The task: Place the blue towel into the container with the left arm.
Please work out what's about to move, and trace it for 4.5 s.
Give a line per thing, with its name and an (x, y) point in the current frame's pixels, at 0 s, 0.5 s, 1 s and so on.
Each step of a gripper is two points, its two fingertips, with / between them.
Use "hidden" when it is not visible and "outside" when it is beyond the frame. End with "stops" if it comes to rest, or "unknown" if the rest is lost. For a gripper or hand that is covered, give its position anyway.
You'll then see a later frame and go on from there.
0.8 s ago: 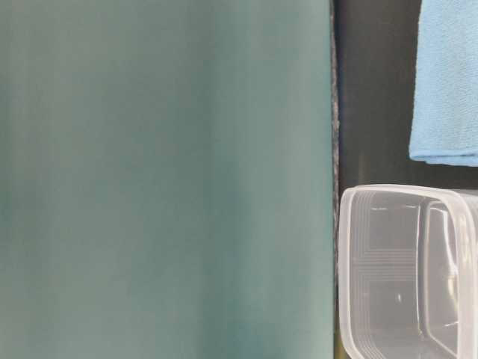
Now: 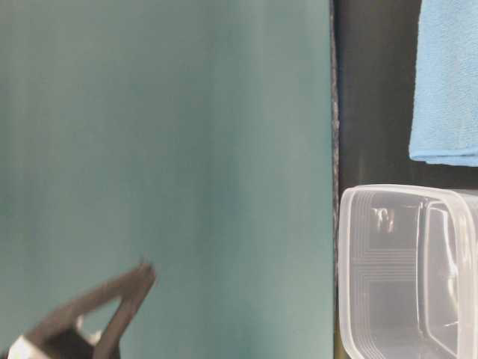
blue folded towel: (447, 82) (447, 82) (447, 82) (447, 83) (429, 80) (314, 100) (202, 209) (292, 235) (382, 261) (432, 275)
black robot gripper: (145, 264)/(152, 270) (265, 183)/(269, 191) (385, 102)/(387, 112) (477, 40)/(477, 50) (442, 38)/(442, 42) (275, 58)/(275, 63) (158, 204)/(159, 210) (183, 232)/(187, 244) (209, 260)/(216, 277) (223, 275)/(232, 295)

